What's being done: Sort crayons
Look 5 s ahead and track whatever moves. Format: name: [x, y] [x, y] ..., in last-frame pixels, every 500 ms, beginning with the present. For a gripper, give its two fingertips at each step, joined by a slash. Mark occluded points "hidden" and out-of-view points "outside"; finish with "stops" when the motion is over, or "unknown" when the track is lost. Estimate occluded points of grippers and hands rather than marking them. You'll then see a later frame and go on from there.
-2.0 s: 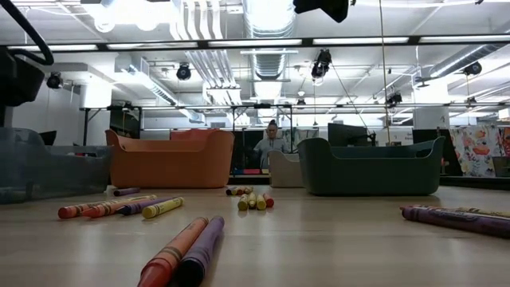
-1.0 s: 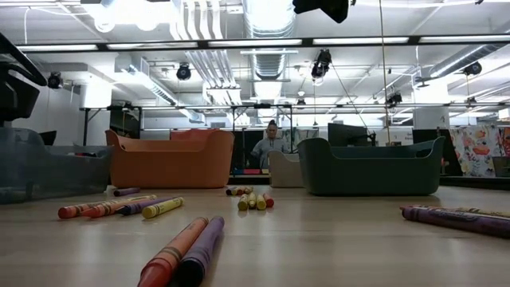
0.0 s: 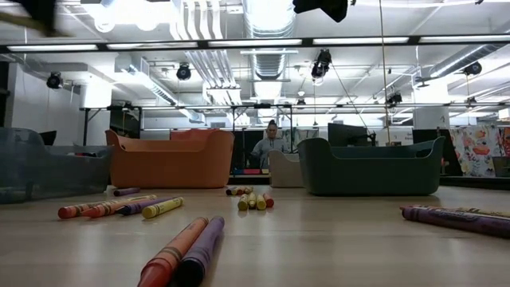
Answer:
yellow crayon: [25, 23] [148, 84] [151, 116] [153, 141] hidden hidden hidden hidden hidden hidden hidden
robot's left gripper: [63, 34]/[63, 34] [167, 86]/[167, 86] [164, 133]/[164, 133] [168, 138]/[171, 138] [169, 136]/[173, 135] [182, 109]/[185, 107] [191, 54]/[193, 50] [185, 9]/[186, 3] outside outside outside
robot's right gripper: [296, 6]/[297, 10] [296, 6]/[297, 11] [295, 17]/[297, 21] [303, 22]/[307, 27] [329, 11]/[335, 17] outside outside [385, 161]/[397, 165] [387, 174]/[413, 177] [396, 192]/[418, 193] [396, 195]/[416, 196]

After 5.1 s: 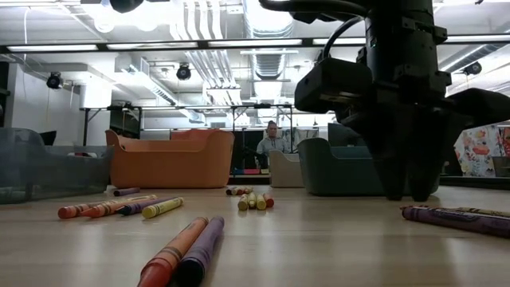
orange crayon: [453, 214] [453, 214] [453, 214] [453, 214] [453, 214] [453, 214] [455, 214] [461, 213] stops
robot's right gripper: [397, 195]/[416, 196] [399, 197]/[418, 198] [407, 203]/[426, 204] [405, 211]/[416, 211] [390, 209]/[391, 209] [382, 199]/[383, 199] [406, 194]/[425, 195] [408, 200]/[427, 200] [410, 207]/[427, 208] [407, 214]/[416, 214] [390, 212]/[399, 213]

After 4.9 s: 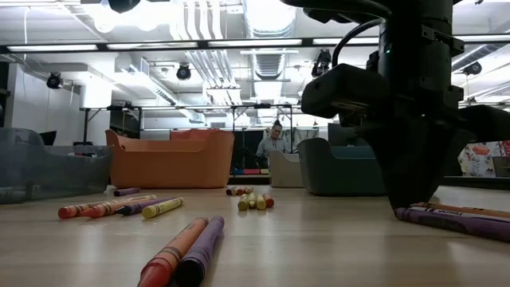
orange crayon: [464, 213] [457, 213] [449, 213] [380, 186] [358, 195] [353, 203] [350, 203] hidden hidden hidden hidden
robot's left gripper: outside outside outside outside outside outside outside outside [185, 14]/[187, 7] [192, 66]/[197, 62] [159, 108]/[166, 105]
robot's right gripper: [392, 213]/[401, 213] [388, 209]/[392, 210] [383, 205]/[383, 205] [339, 156]/[339, 156] [329, 117]/[329, 117] [337, 179]/[348, 181] [340, 214]/[348, 214] [304, 142]/[304, 142] [343, 121]/[344, 121] [365, 157]/[366, 157] [361, 144]/[363, 145]

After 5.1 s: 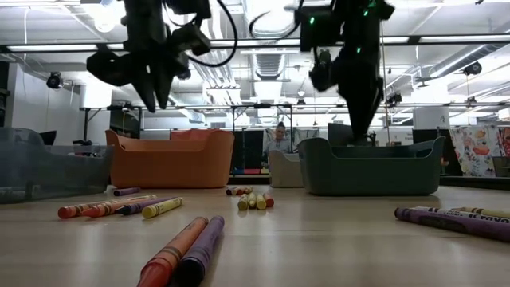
purple crayon: [127, 191] [127, 191] [127, 191] [127, 191] [127, 191] [127, 191] [127, 191] [127, 191] [130, 186] [137, 171] [168, 111]
robot's left gripper: [153, 111]/[160, 108] [181, 101]/[188, 99] [161, 136]/[166, 137] [155, 149]/[164, 152] [132, 165]/[140, 169] [128, 178]/[137, 182] [131, 182]/[140, 186] [125, 188]/[134, 192] [131, 191]/[137, 194] [136, 192]/[136, 192] [178, 109]/[178, 109]
robot's right gripper: [358, 134]/[361, 135] [327, 81]/[332, 86] [321, 89]/[327, 93] [320, 95]/[327, 98] [314, 92]/[320, 96] [313, 92]/[319, 95] [313, 92]/[318, 95] [313, 92]/[318, 95] [313, 92]/[318, 95] [313, 92]/[318, 94] [294, 60]/[298, 65]

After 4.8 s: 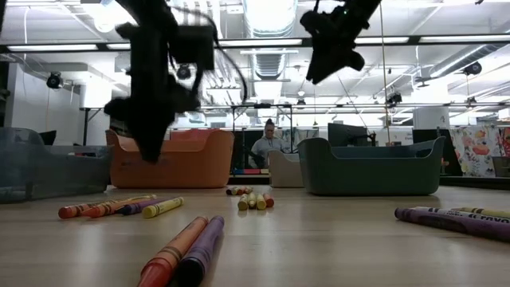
purple crayon: [141, 163] [181, 84] hidden hidden hidden hidden [299, 88] hidden hidden hidden hidden
robot's left gripper: [153, 157]/[153, 157] [216, 6]/[216, 6] outside outside outside [231, 8]/outside [186, 66]/[193, 61] [164, 90]/[170, 87] [164, 90]/[172, 86] [153, 78]/[165, 69] [126, 71]/[140, 60]
robot's right gripper: [309, 79]/[314, 82] [261, 12]/[263, 20] outside outside outside [252, 5]/[252, 5] [305, 120]/[305, 121] [303, 148]/[304, 148] [290, 133]/[296, 134] [296, 110]/[300, 111] [301, 105]/[305, 107]

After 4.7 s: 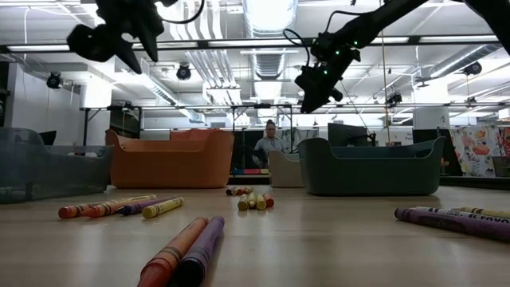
yellow crayon: hidden hidden hidden hidden hidden hidden hidden [86, 4] [169, 68] [179, 116] hidden
robot's left gripper: [140, 72]/[153, 62] [110, 66]/[123, 55] outside/[15, 37] outside outside outside outside [125, 10]/[125, 10] [184, 73]/[184, 73] [195, 126]/[195, 126] [192, 144]/[192, 144]
robot's right gripper: [303, 109]/[307, 110] [299, 94]/[304, 97] [297, 73]/[301, 77] [282, 62]/[285, 67] [279, 59]/[282, 64] [279, 59]/[282, 64] [279, 60]/[282, 63] [285, 67]/[287, 69] [304, 74]/[306, 75] [306, 91]/[308, 91] [312, 99]/[314, 100]

